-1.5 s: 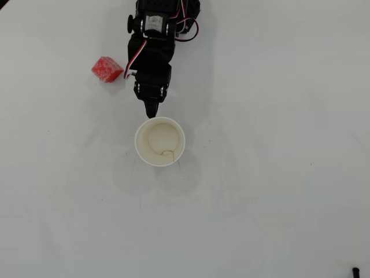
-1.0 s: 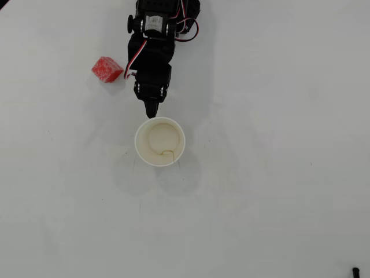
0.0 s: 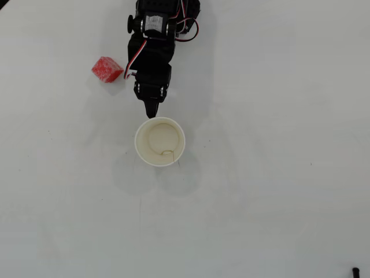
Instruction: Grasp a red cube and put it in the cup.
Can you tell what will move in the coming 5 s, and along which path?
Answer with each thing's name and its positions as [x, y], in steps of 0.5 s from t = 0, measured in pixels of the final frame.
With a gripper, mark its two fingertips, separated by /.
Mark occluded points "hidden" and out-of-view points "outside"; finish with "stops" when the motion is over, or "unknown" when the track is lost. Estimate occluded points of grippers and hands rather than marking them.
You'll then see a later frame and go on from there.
black gripper: [151, 116]/[151, 118] [137, 117]/[136, 118] [123, 118]/[122, 119] [103, 118]/[106, 120] [84, 112]/[88, 115] [66, 97]/[71, 101] [58, 89]/[63, 94] [59, 87]/[66, 94] [71, 84]/[90, 99] [84, 80]/[115, 104] [94, 76]/[132, 106]

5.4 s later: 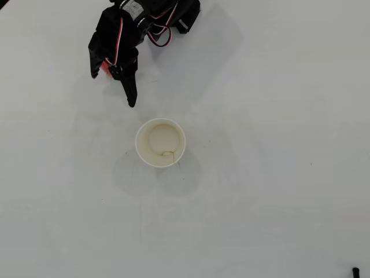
red cube: [114, 66] [116, 66] [115, 66] [115, 66] [114, 66] [113, 71] [112, 79] [103, 107] [120, 131] [144, 138] [150, 139]
black gripper: [94, 78]/[132, 107] [81, 78]/[119, 109] [87, 66]/[122, 99] [94, 60]/[128, 93] [102, 58]/[136, 90] [105, 64]/[134, 89] [105, 74]/[124, 89] [94, 103]/[113, 118] [108, 129]/[130, 140] [130, 140]/[154, 145] [121, 138]/[152, 145]

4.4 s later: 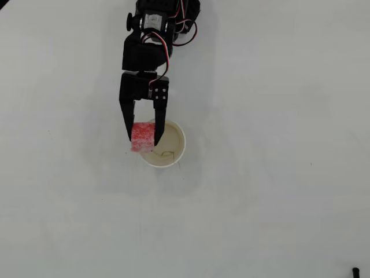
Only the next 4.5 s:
red cube: [143, 137] [149, 139] [155, 140] [161, 142] stops
black gripper: [131, 140]/[155, 145] [123, 139]/[152, 145] [114, 137]/[150, 146] [105, 136]/[147, 146] [91, 124]/[106, 129] [102, 120]/[105, 124] [115, 120]/[117, 122] [123, 118]/[124, 119] [136, 117]/[135, 118] [145, 116]/[143, 118]

